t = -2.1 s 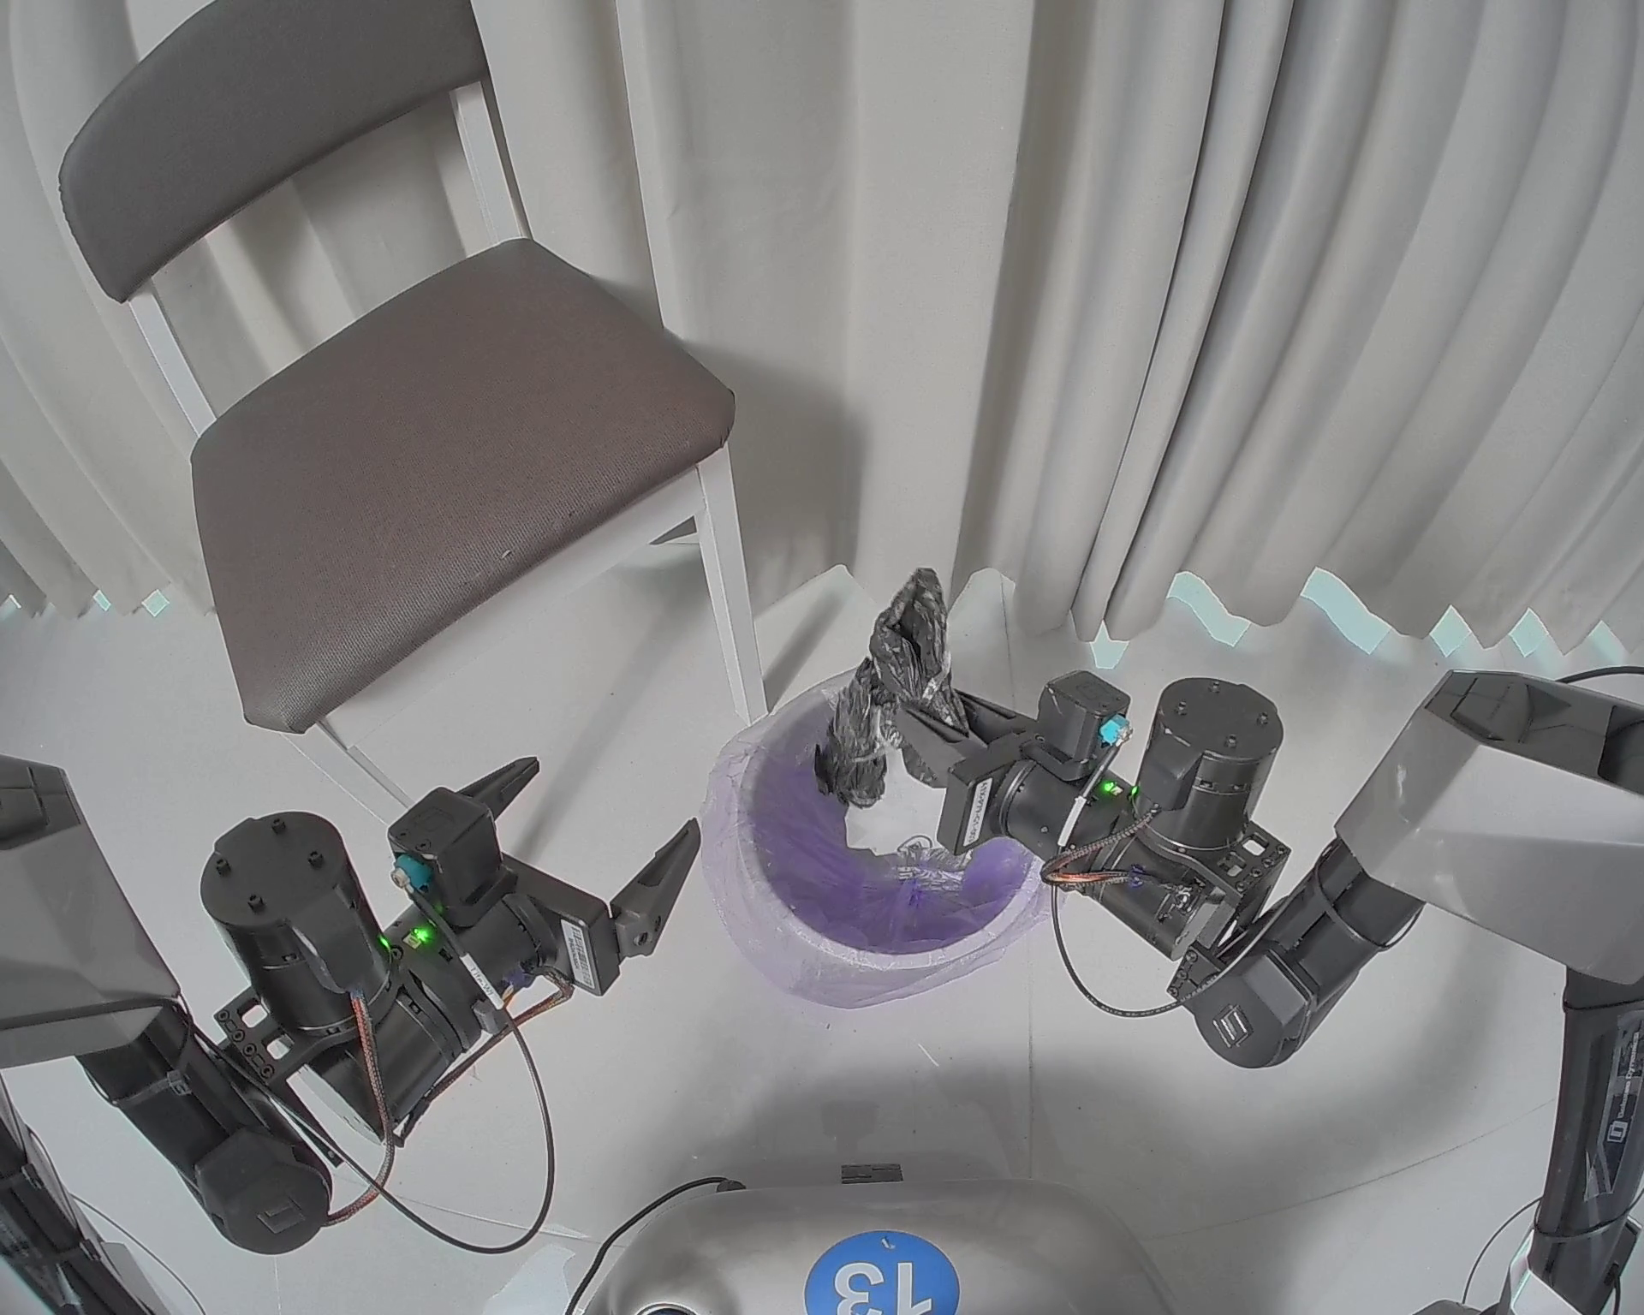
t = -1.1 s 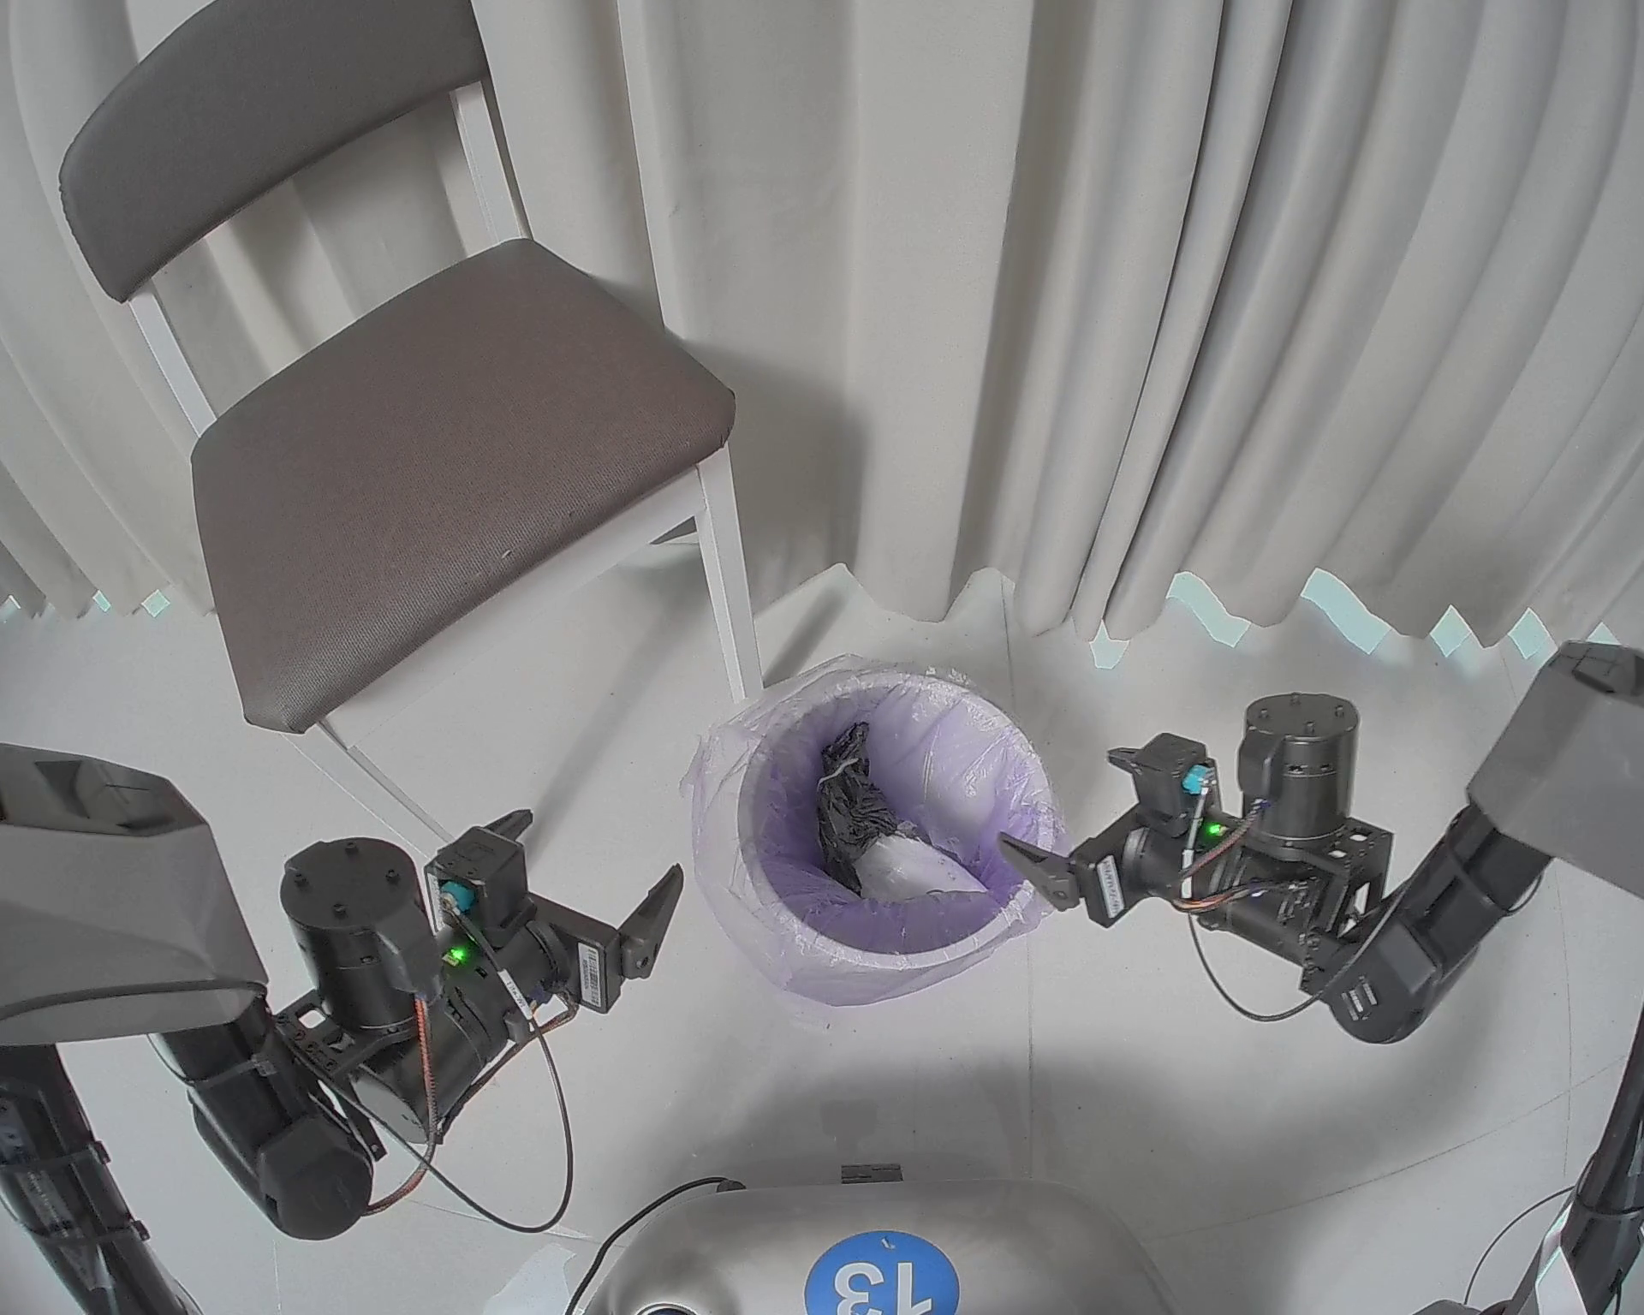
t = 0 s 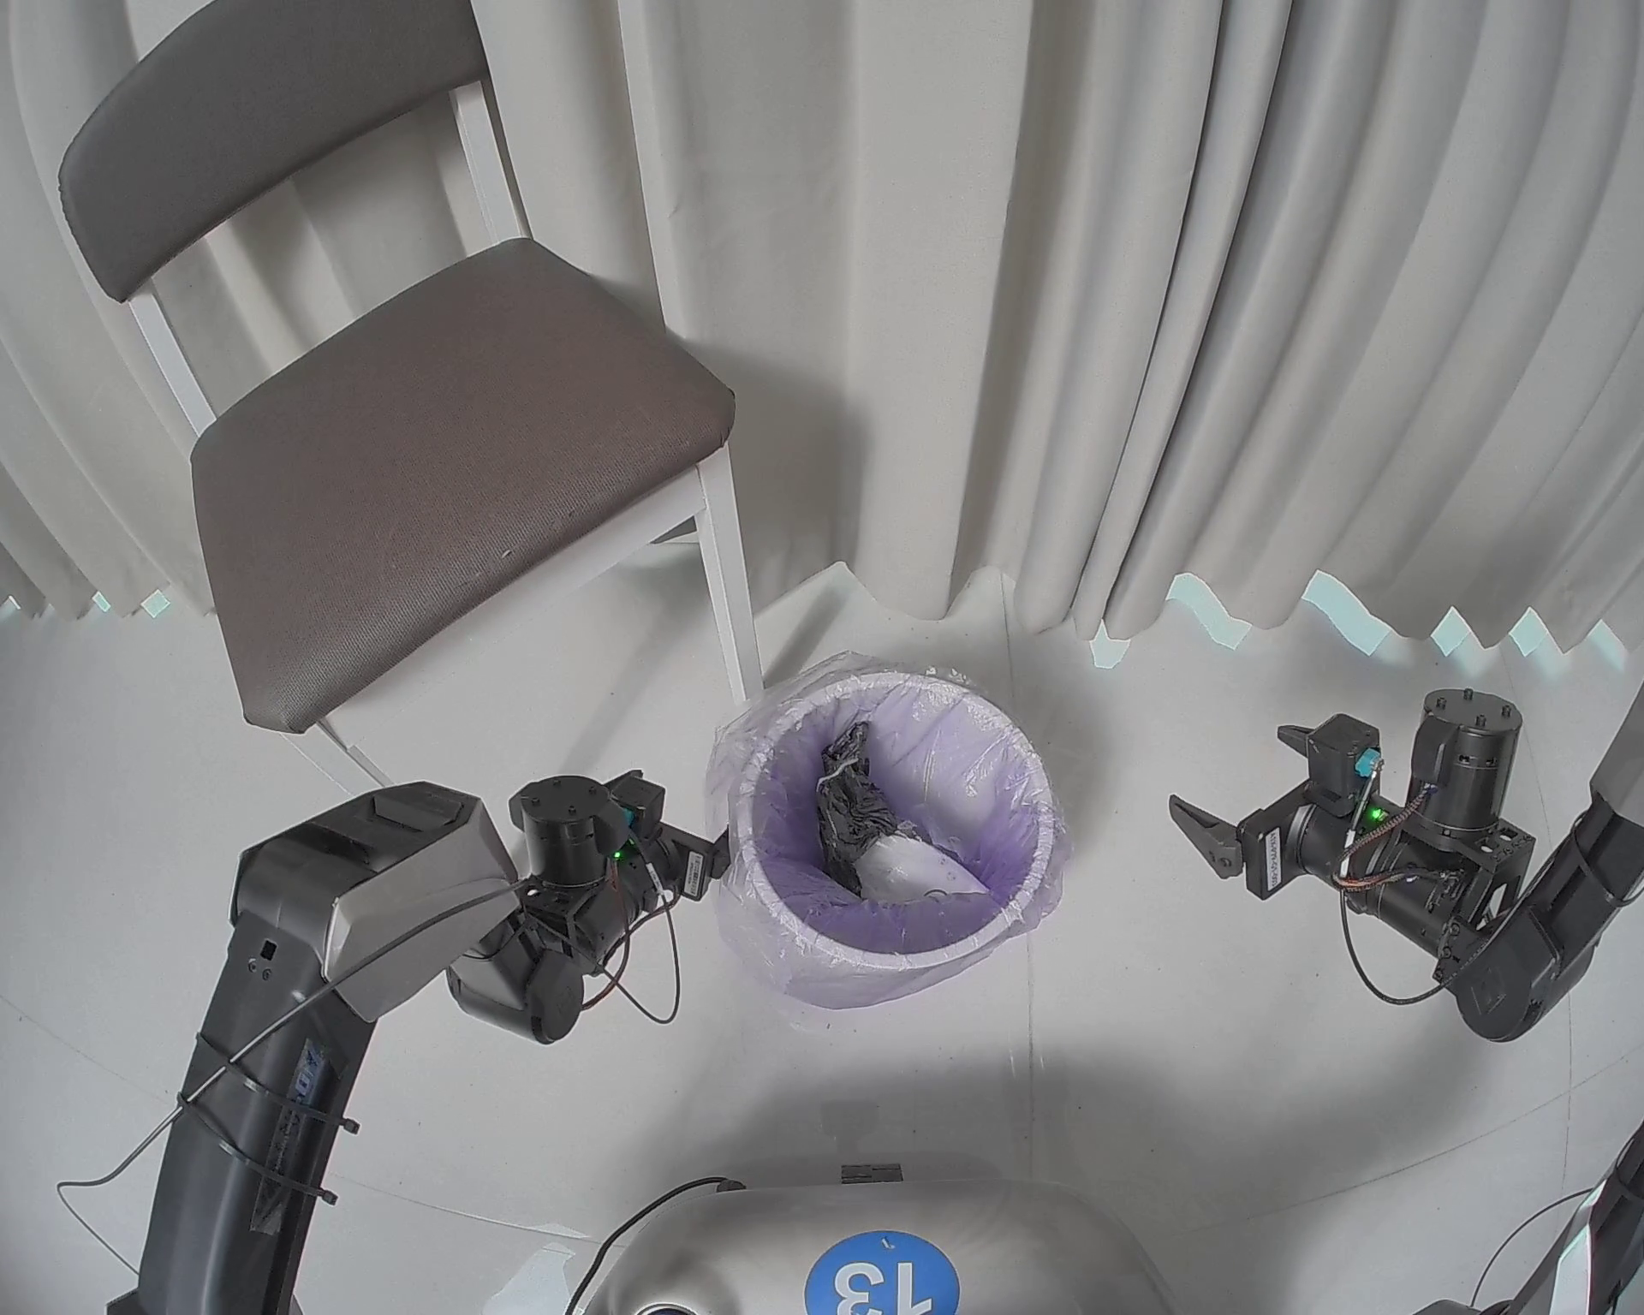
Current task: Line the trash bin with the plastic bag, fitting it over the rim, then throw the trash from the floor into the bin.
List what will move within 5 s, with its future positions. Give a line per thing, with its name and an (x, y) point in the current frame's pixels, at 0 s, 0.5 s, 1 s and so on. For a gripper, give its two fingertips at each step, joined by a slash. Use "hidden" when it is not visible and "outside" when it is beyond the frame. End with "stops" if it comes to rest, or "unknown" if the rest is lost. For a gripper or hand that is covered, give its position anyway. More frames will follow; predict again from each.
robot's left gripper: (651, 779)/(748, 821) (684, 784)/(775, 829) (652, 776)/(743, 818) (575, 815)/(674, 859) (520, 844)/(633, 888) (519, 865)/(638, 911) (510, 879)/(630, 925) (507, 877)/(627, 923) (498, 876)/(621, 921) (493, 869)/(619, 914) (505, 872)/(635, 915)
robot's right gripper: (1177, 802)/(1281, 738) (1191, 818)/(1292, 759) (1188, 835)/(1287, 775) (1194, 886)/(1292, 820) (1163, 957)/(1237, 859) (1051, 926)/(1090, 817) (1036, 899)/(1052, 840) (1053, 834)/(1054, 829) (1035, 778)/(1036, 774) (1029, 768)/(1031, 764) (1026, 783)/(1040, 753)

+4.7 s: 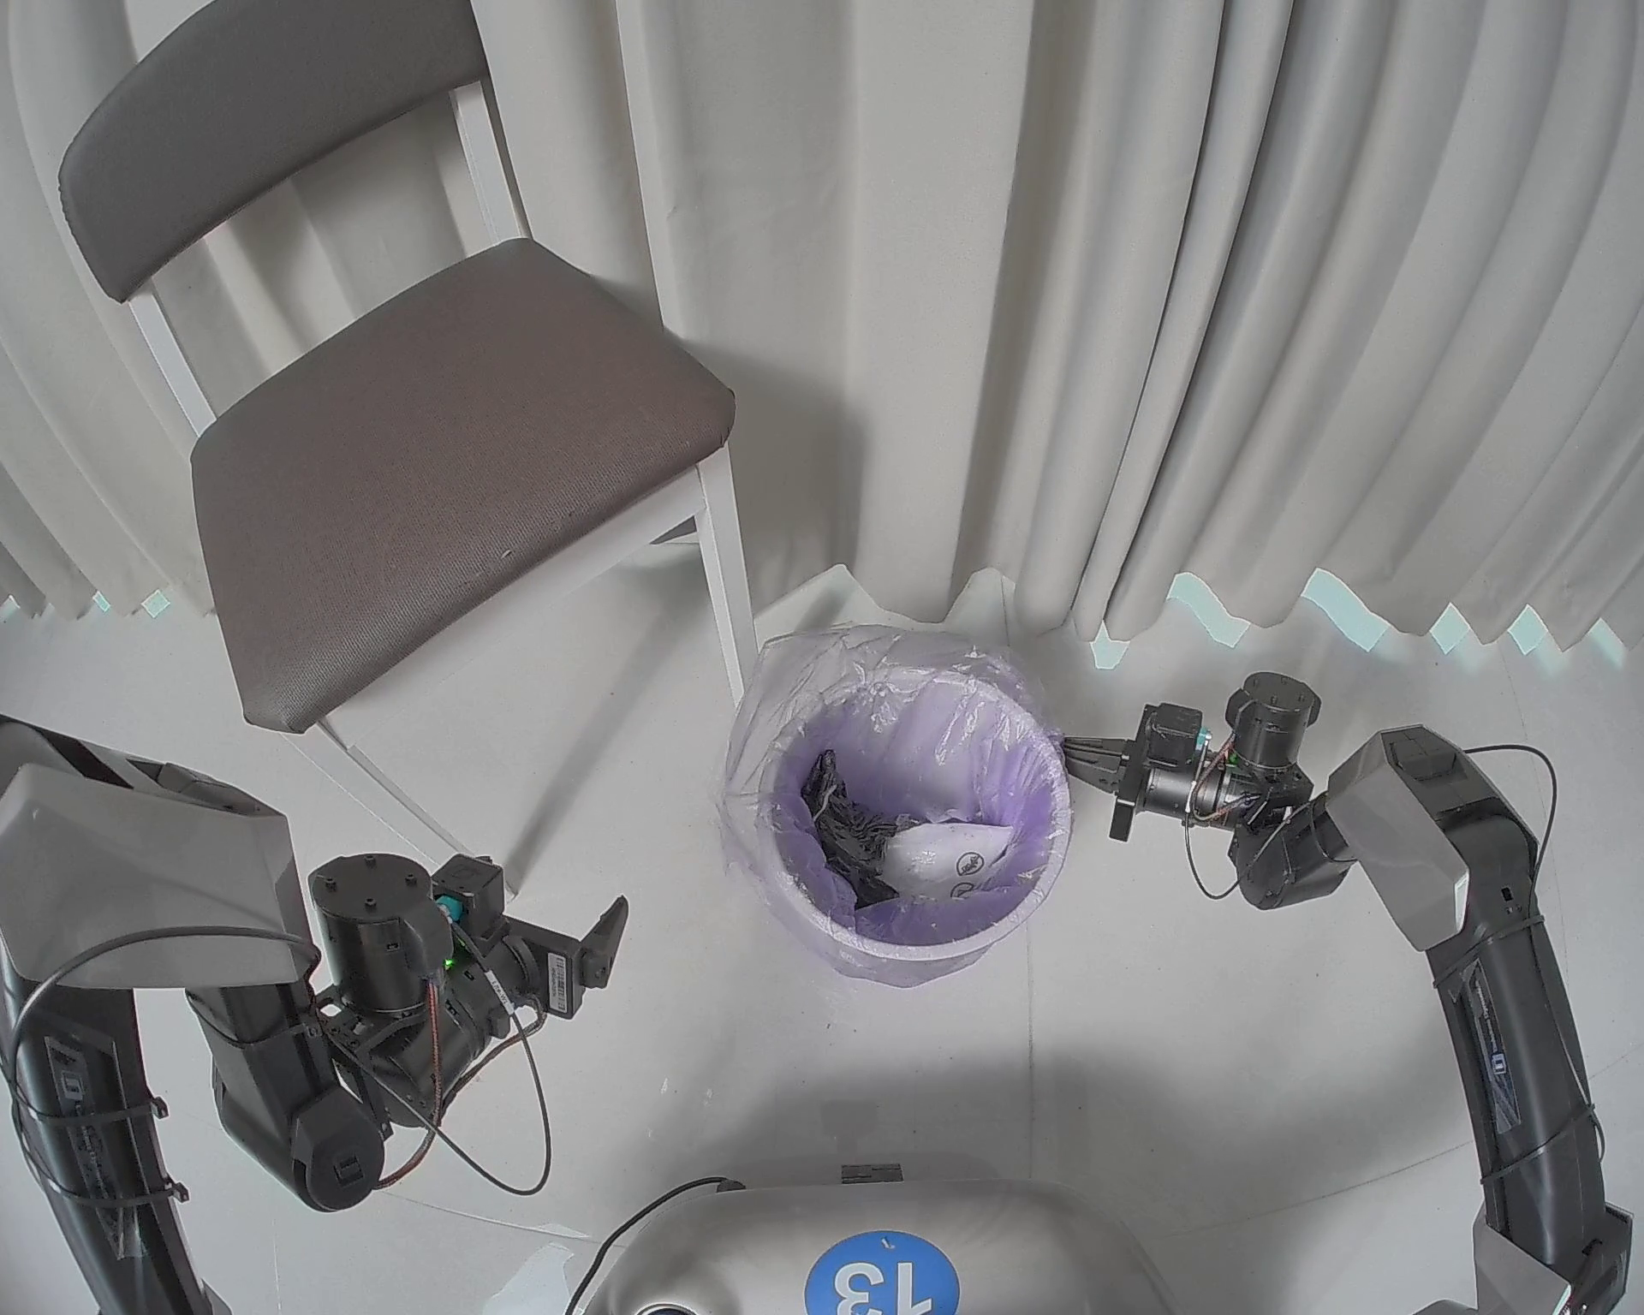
robot's left gripper: (496, 871)/(624, 915) (502, 871)/(633, 914) (524, 828)/(656, 867) (592, 754)/(720, 775) (624, 754)/(736, 728) (638, 737)/(731, 672) (694, 739)/(787, 675) (724, 723)/(794, 676) (720, 712)/(725, 709) (716, 746)/(721, 744) (622, 749)/(636, 743)
robot's right gripper: (1037, 747)/(1038, 743) (1020, 810)/(1052, 743) (1075, 758)/(1110, 691) (1143, 710)/(1183, 656) (1168, 723)/(1209, 681) (1226, 661)/(1290, 662) (1223, 619)/(1304, 611) (1229, 604)/(1310, 596) (1227, 609)/(1309, 598) (1219, 623)/(1302, 609) (1217, 632)/(1300, 615)

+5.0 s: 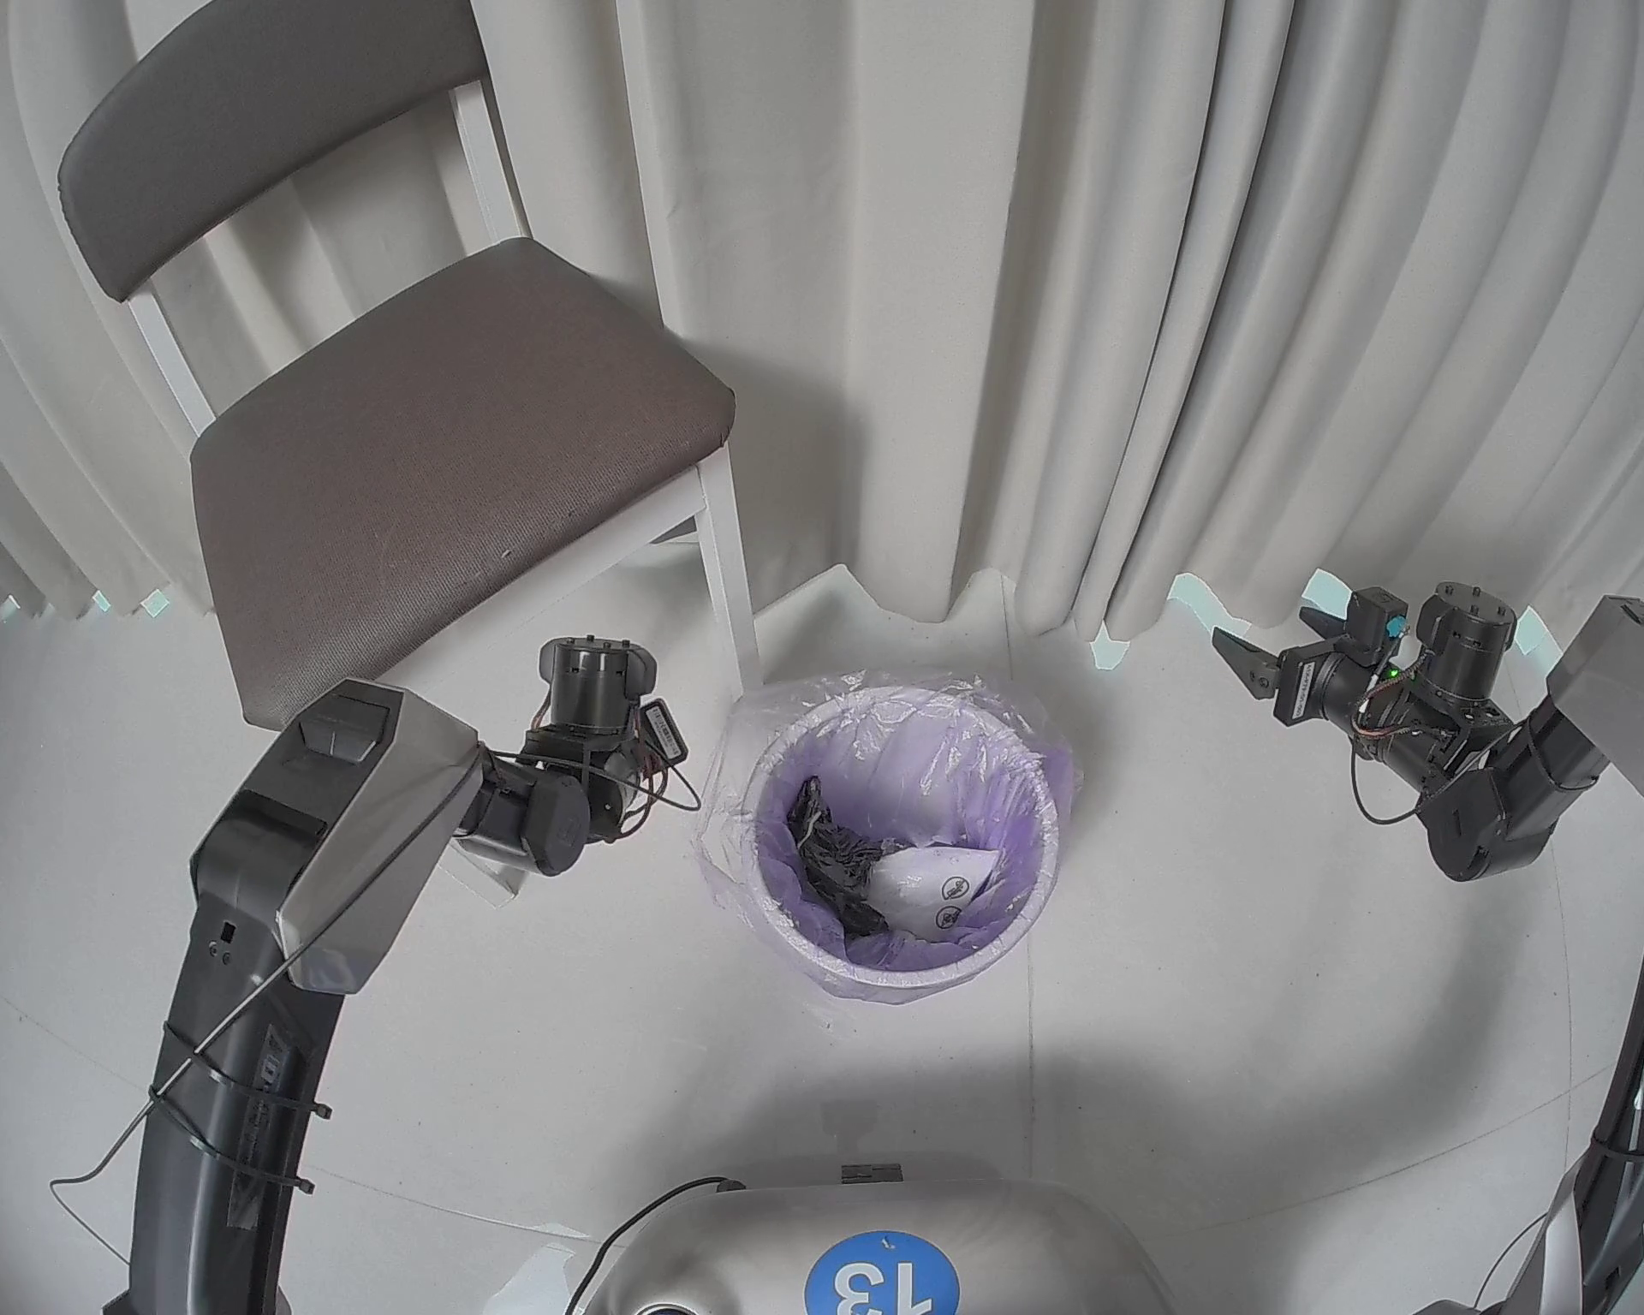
robot's left gripper: (622, 749)/(636, 743) (562, 799)/(666, 830) (584, 804)/(685, 865) (630, 788)/(728, 847) (658, 729)/(750, 798) (679, 701)/(761, 785) (719, 749)/(725, 756) (726, 773)/(730, 777) (758, 798)/(761, 802) (765, 799)/(770, 802) (699, 770)/(778, 829)
robot's right gripper: (1217, 632)/(1300, 615) (1212, 656)/(1295, 627) (1213, 666)/(1296, 631) (1218, 656)/(1302, 622) (1220, 653)/(1303, 618) (1220, 652)/(1302, 617) (1220, 654)/(1302, 620) (1220, 656)/(1302, 621) (1220, 659)/(1303, 625) (1215, 669)/(1297, 634) (1213, 672)/(1295, 636)

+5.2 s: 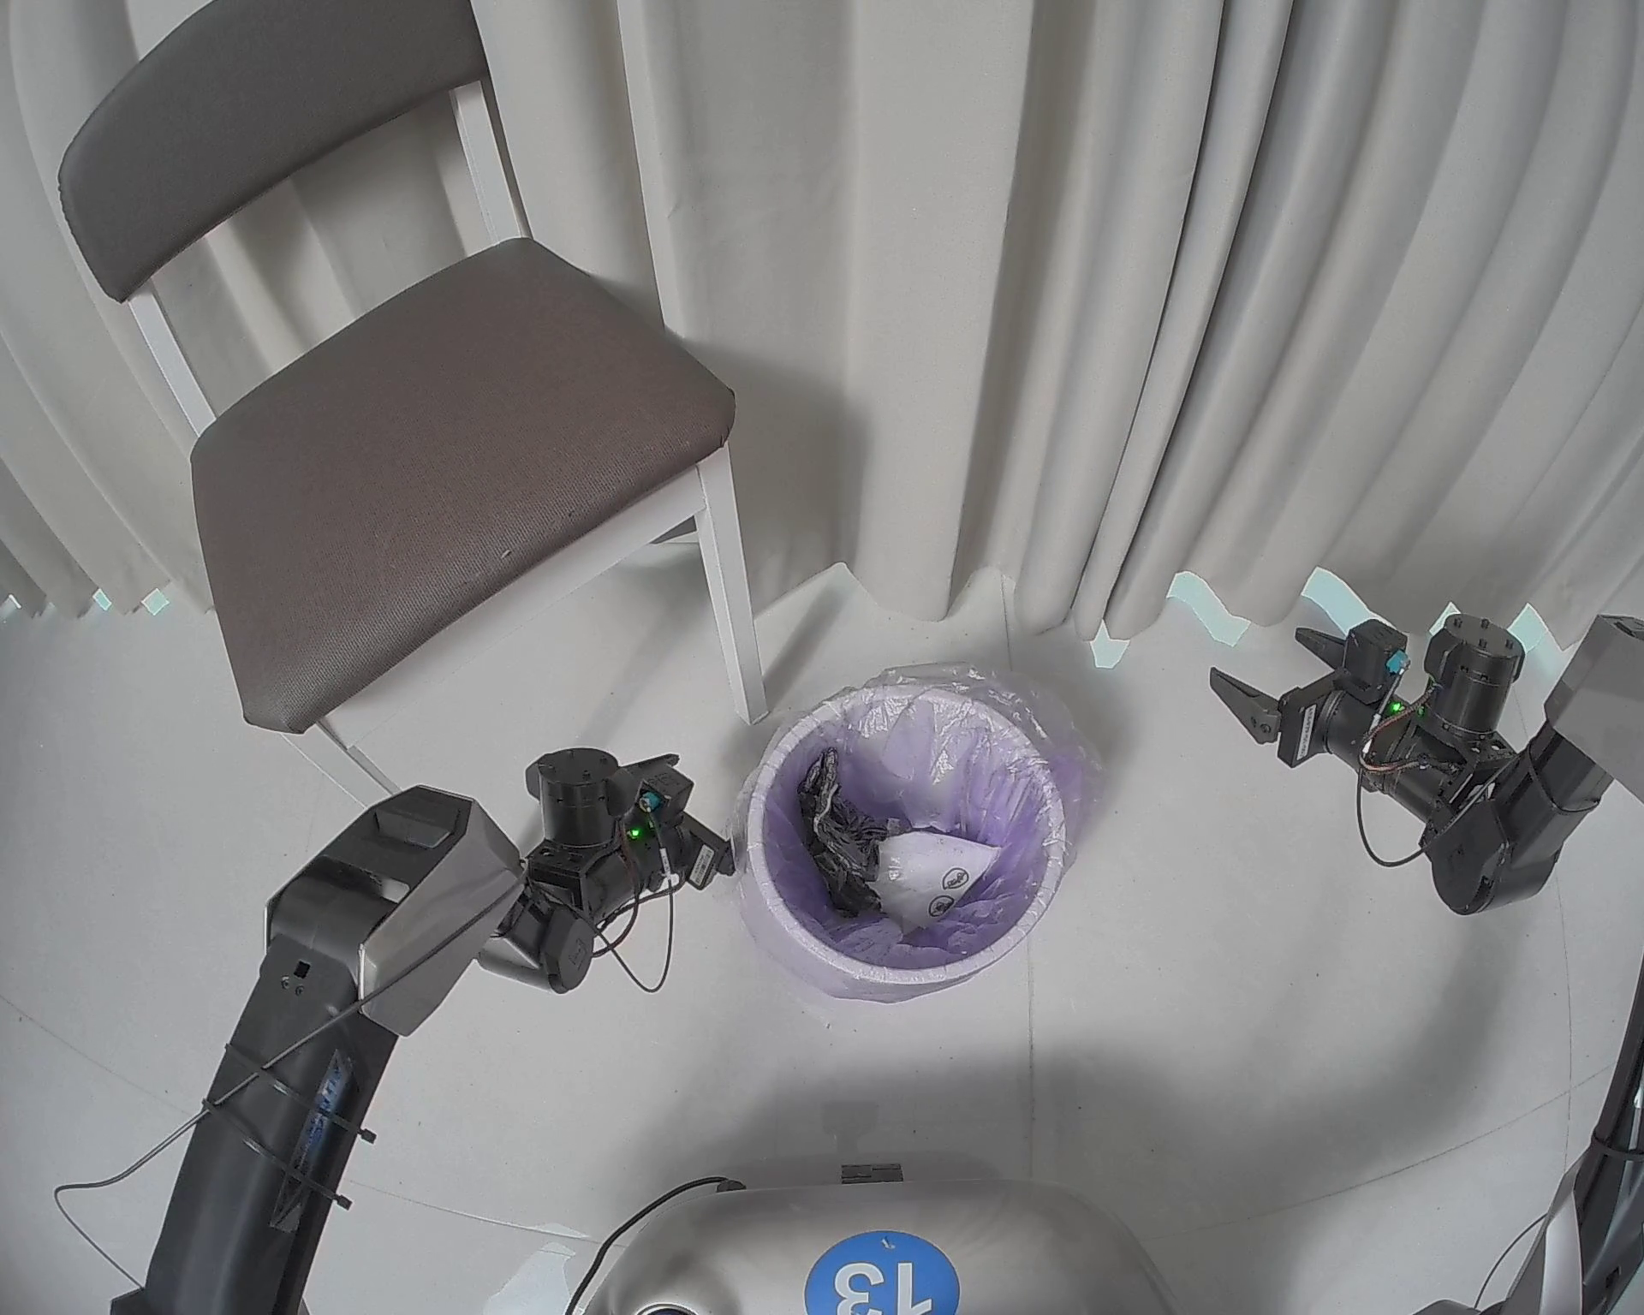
robot's left gripper: (677, 770)/(758, 831) (617, 726)/(702, 788) (612, 698)/(702, 760) (607, 689)/(701, 751) (624, 676)/(722, 741) (670, 646)/(779, 716) (649, 456)/(795, 528) (357, 247)/(518, 261) (31, 297)/(141, 275) outside outside
robot's right gripper: (1214, 672)/(1295, 637) (1176, 716)/(1253, 678) (1108, 779)/(1179, 747) (1036, 787)/(1102, 771) (1029, 810)/(1095, 791) (1110, 712)/(1184, 693) (1248, 512)/(1336, 503) (1372, 335)/(1466, 351) (1560, 237)/(1635, 281) outside outside

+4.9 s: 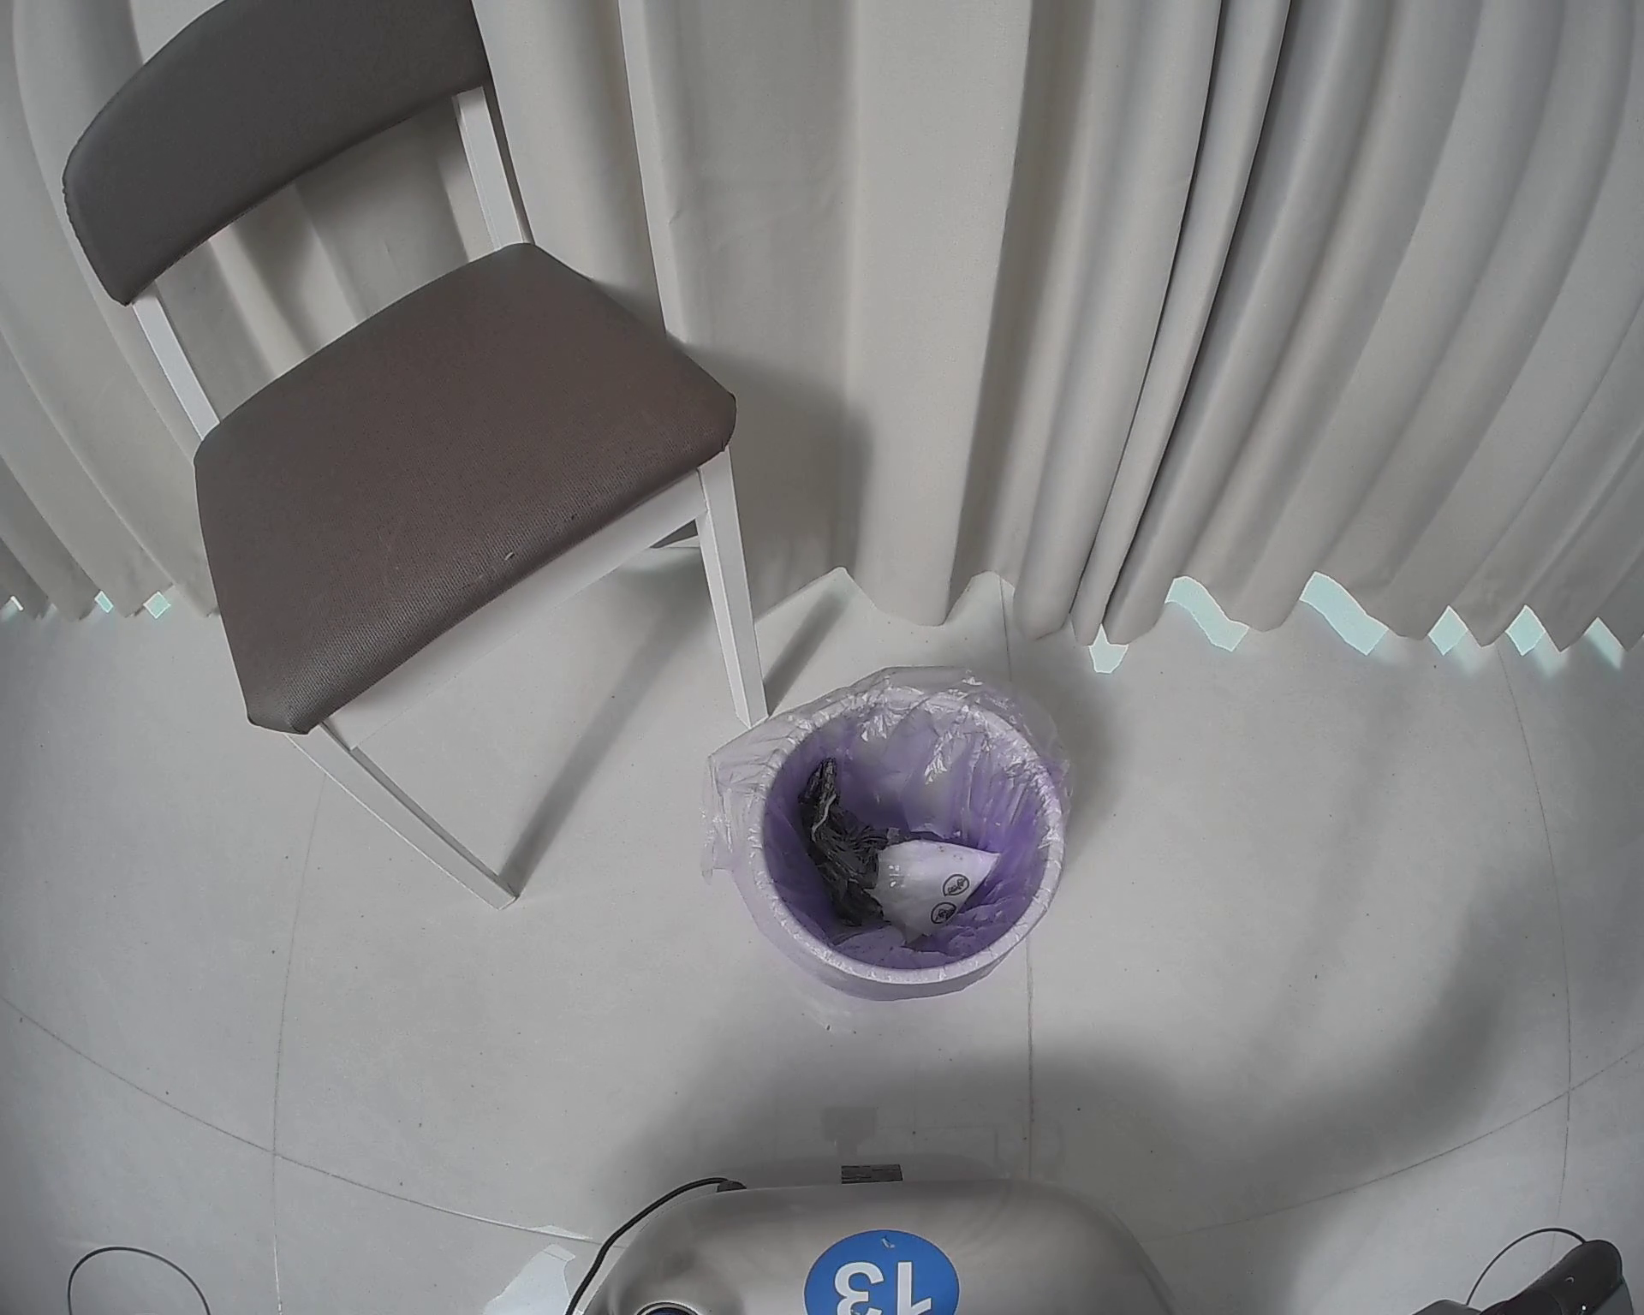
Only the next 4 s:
robot's left gripper: outside outside outside (29, 1071)/(133, 1122) (80, 1098)/(194, 1156) (85, 1102)/(203, 1162) stops
robot's right gripper: outside outside outside outside (1607, 1076)/outside (1538, 1124)/(1639, 1021) (1563, 1090)/outside (1534, 1121)/(1621, 1050) (1548, 1105)/(1632, 1045)

